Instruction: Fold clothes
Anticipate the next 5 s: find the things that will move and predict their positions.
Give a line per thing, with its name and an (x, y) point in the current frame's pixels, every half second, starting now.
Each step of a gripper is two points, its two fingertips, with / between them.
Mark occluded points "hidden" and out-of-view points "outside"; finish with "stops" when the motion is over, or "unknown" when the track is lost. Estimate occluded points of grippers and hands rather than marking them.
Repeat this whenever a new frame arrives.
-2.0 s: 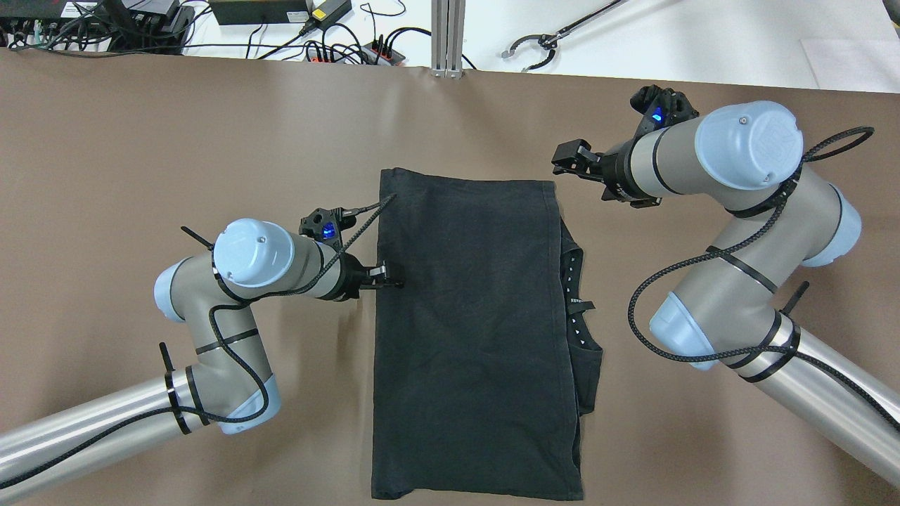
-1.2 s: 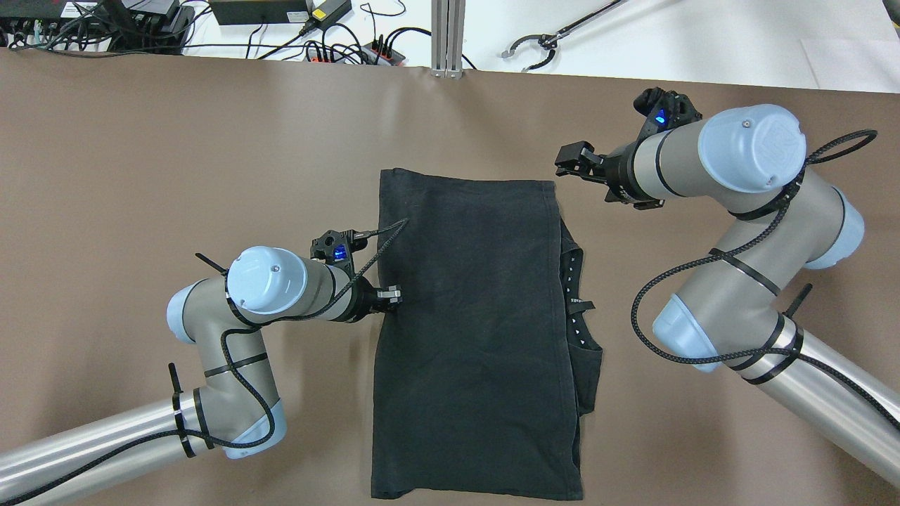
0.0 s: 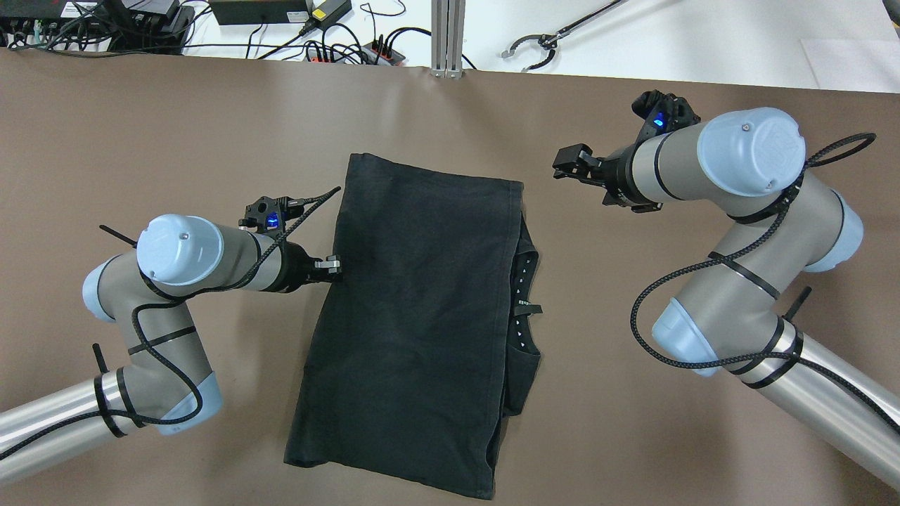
robot's left gripper: (338, 277)/(341, 277) (300, 274)/(336, 266) (284, 354)/(323, 335) (285, 429)/(322, 408) (287, 449)/(325, 430) (290, 447)/(325, 430) (310, 436)/(318, 433) stops
robot's right gripper: (559, 173)/(604, 197) (541, 190)/(585, 217) (527, 198)/(567, 232) (523, 201)/(562, 236) (524, 202)/(564, 237) (524, 202)/(564, 237) (526, 203)/(565, 237) (535, 241)/(572, 276) (516, 330)/(552, 365) (491, 393)/(528, 428) (483, 405)/(519, 440)

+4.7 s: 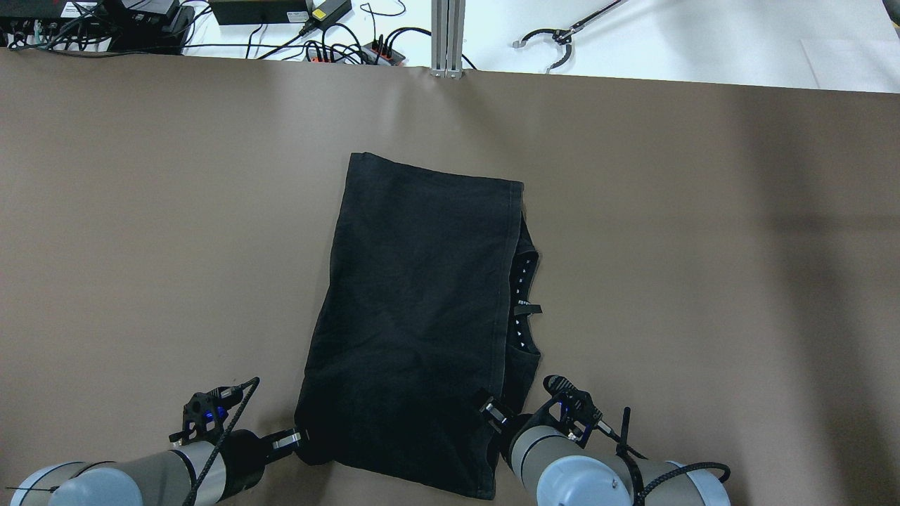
black garment: (418, 326) (418, 326) (418, 326) (418, 326) (419, 325) (424, 334) (433, 351) (435, 306) (438, 281) (445, 266) (449, 254)
robot's left gripper: (315, 432)/(316, 432) (315, 432)/(316, 432) (315, 432)/(316, 432) (315, 433)/(316, 433) (321, 432)/(322, 431) (335, 424)/(336, 424) (337, 402)/(338, 402) (348, 301)/(349, 301) (354, 237)/(356, 237) (363, 183)/(364, 183) (369, 168)/(374, 167)
robot's right gripper: (486, 402)/(523, 437) (481, 405)/(514, 437) (482, 406)/(510, 433) (484, 404)/(509, 429) (496, 408)/(498, 410) (492, 394)/(494, 396) (503, 409)/(506, 411) (522, 325)/(524, 326) (526, 277)/(528, 278) (527, 243)/(529, 245) (524, 212)/(541, 225)

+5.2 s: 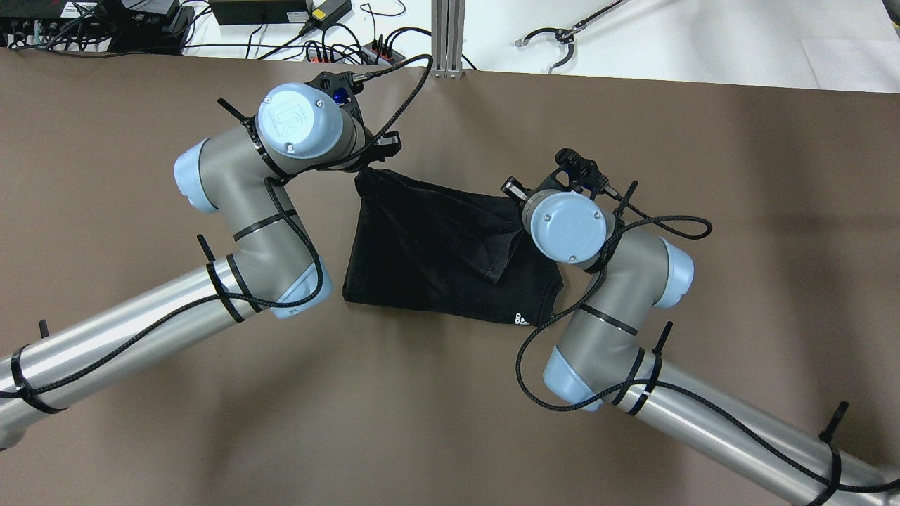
black garment: (449, 252) (449, 252) (449, 252) (449, 252) (449, 251) (449, 251) (463, 243) (471, 239) stops
robot's left gripper: (363, 160)/(383, 155) (332, 130)/(379, 114) (321, 129)/(368, 115) (313, 134)/(359, 120) (310, 136)/(356, 122) (308, 137)/(355, 123) (308, 137)/(355, 123) (309, 138)/(355, 124) (304, 136)/(350, 124) (181, 108)/(230, 114) (15, 43)/(73, 63)
robot's right gripper: (520, 193)/(546, 215) (507, 195)/(536, 232) (488, 257)/(507, 290) (489, 265)/(502, 289) (498, 245)/(508, 264) (500, 231)/(501, 234) (542, 181)/(544, 183) (538, 156)/(553, 173) (555, 148)/(593, 171) (678, 184)/(726, 181) outside

